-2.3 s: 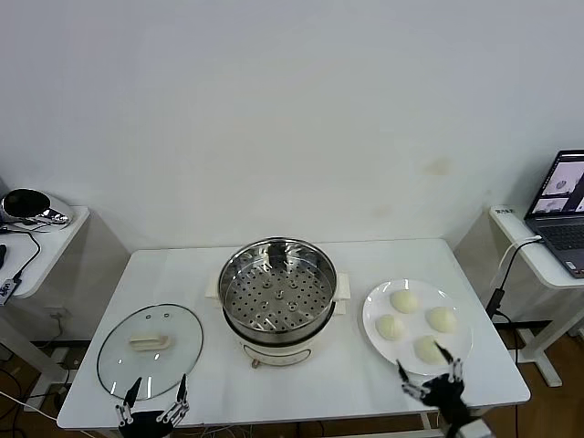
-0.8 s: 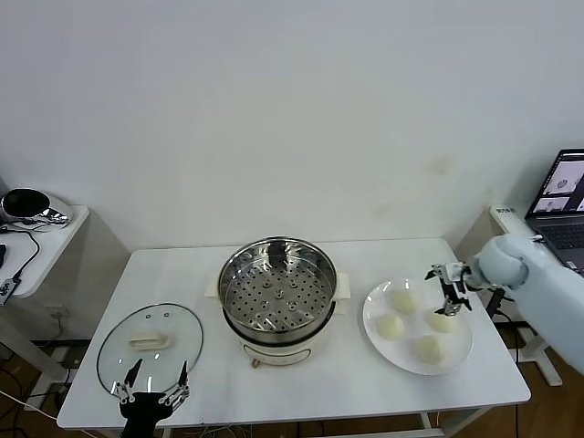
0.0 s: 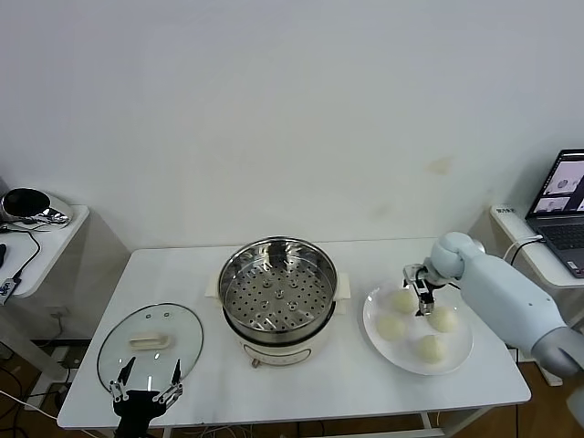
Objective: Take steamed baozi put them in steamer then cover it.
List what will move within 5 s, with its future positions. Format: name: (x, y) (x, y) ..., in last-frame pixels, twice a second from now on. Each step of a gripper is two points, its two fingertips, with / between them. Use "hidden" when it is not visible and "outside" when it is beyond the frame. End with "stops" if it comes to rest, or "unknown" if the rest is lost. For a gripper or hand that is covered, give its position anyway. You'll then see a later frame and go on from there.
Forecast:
white baozi: (404, 301) (403, 300) (401, 283) (348, 251) (288, 246) (275, 260) (273, 266) stops
robot's left gripper: (135, 359)/(180, 361) (135, 359)/(179, 361) (137, 358)/(181, 361) (138, 355)/(182, 356) (134, 347)/(179, 348) (134, 345)/(179, 345) (136, 343)/(180, 343) (137, 336)/(182, 338) (139, 334)/(184, 336) (138, 340)/(182, 342) (134, 341)/(180, 342)
robot's right gripper: (406, 288)/(416, 316) (406, 292)/(412, 310) (399, 266)/(406, 284) (339, 222)/(349, 242) (273, 244)/(291, 259) (267, 259)/(287, 268) (263, 258)/(293, 266) (300, 218)/(327, 241) (384, 245)/(399, 278) (404, 291)/(416, 324) (395, 307)/(407, 338)

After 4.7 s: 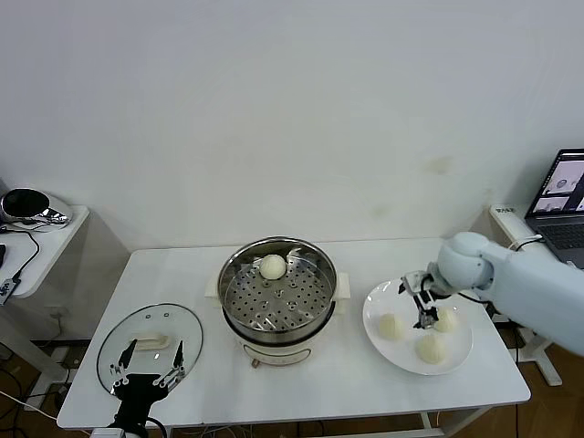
white baozi: (391, 327) (391, 327) (391, 327) (391, 304) (358, 259) (291, 253) (253, 281) (246, 290) stops
robot's left gripper: (137, 341)/(182, 343) (135, 341)/(180, 342) (136, 340)/(180, 341) (136, 339)/(181, 340) (136, 335)/(181, 336) (128, 332)/(174, 333) (128, 332)/(174, 333) (128, 331)/(174, 331) (133, 329)/(179, 330) (133, 335)/(178, 337) (131, 340)/(177, 341)
robot's right gripper: (403, 299)/(415, 331) (391, 309)/(403, 340) (389, 317)/(397, 339) (395, 296)/(402, 316) (358, 232)/(364, 256) (285, 245)/(289, 269) (255, 273)/(257, 297) (252, 267)/(256, 299) (327, 240)/(338, 273) (403, 278)/(416, 312) (426, 316)/(441, 350)

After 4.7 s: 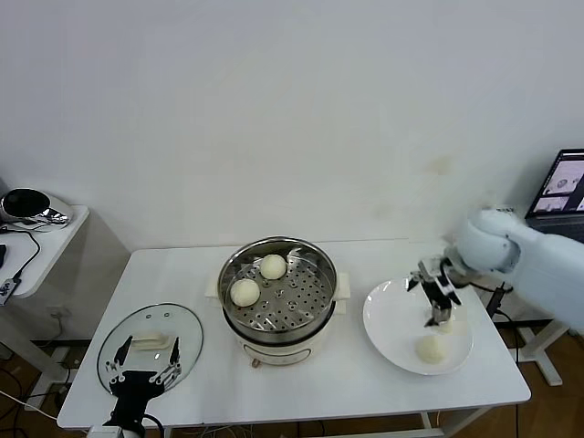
white baozi: (430, 349) (430, 349) (430, 349) (430, 346) (417, 312) (363, 266) (291, 267) (280, 293) (271, 314) stops
robot's right gripper: (415, 298)/(430, 332) (429, 322)/(444, 355) (430, 332)/(443, 362) (431, 339)/(439, 357) (423, 305)/(430, 322) (356, 238)/(364, 255) (276, 269)/(291, 282) (264, 306)/(283, 312) (262, 309)/(288, 314) (287, 278)/(323, 293) (375, 257)/(395, 289)

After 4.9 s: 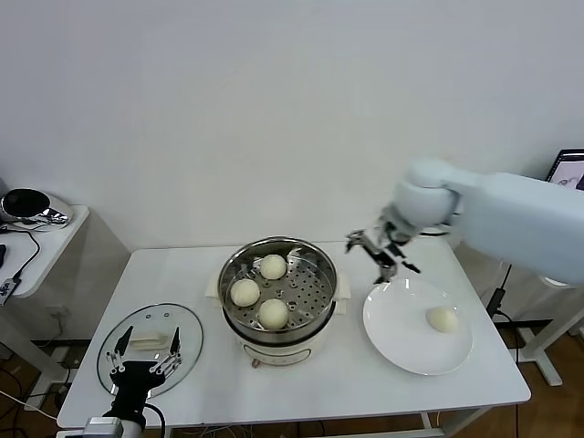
white baozi: (442, 319) (442, 319) (442, 319) (442, 319) (441, 318) (432, 301) (387, 243) (346, 259) (306, 275) (300, 284) (300, 284)
robot's right gripper: (357, 255)/(380, 285) (427, 282)/(439, 315) (447, 297)/(458, 329) (444, 302)/(453, 333) (443, 309)/(449, 332) (440, 295)/(446, 316) (388, 233)/(393, 256) (320, 236)/(324, 260) (301, 267)/(305, 290) (303, 271)/(308, 299) (310, 242)/(313, 276)

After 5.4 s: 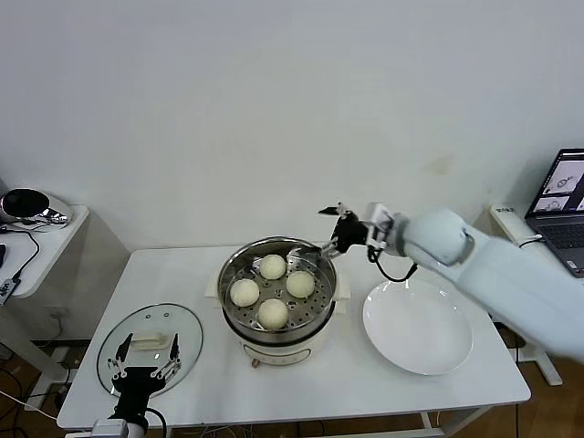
glass lid with cream handle: (151, 351) (151, 351) (151, 351) (151, 351) (151, 351) (151, 351) (150, 351) (141, 347) (122, 326) (150, 297) (214, 282)
robot's left gripper: (133, 333)/(177, 334) (118, 341)/(163, 345) (108, 343)/(138, 361) (125, 332)/(140, 354) (133, 320)/(143, 342) (141, 310)/(149, 333) (143, 312)/(149, 326) (142, 318)/(143, 321) (115, 301)/(116, 303) (119, 258)/(121, 260) (201, 245)/(202, 247)
robot's right gripper: (321, 212)/(307, 246) (384, 200)/(350, 222) (494, 264)/(450, 267) (547, 303)/(497, 299) (563, 318)/(510, 312) (563, 325)/(510, 319) (557, 327)/(505, 322) (548, 326)/(498, 322) (528, 322)/(479, 320) (508, 321)/(461, 321) (482, 319)/(438, 321)

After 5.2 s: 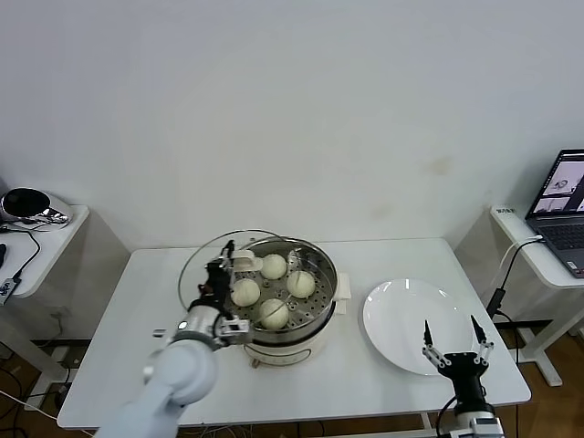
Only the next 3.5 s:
glass lid with cream handle: (239, 278) (252, 280) (265, 282) (278, 284) stops
robot's left gripper: (227, 242)/(228, 245) (267, 239)/(267, 242) (273, 246)/(273, 249) (277, 250)/(278, 252) (277, 248)/(279, 261) (253, 248)/(266, 276) (174, 297)/(216, 313) (146, 369)/(190, 369)
robot's right gripper: (477, 319)/(433, 322) (471, 321)/(428, 324) (469, 322)/(426, 326) (466, 323)/(424, 327) (464, 323)/(422, 328) (462, 325)/(420, 329) (447, 333)/(407, 340) (426, 354)/(389, 363)

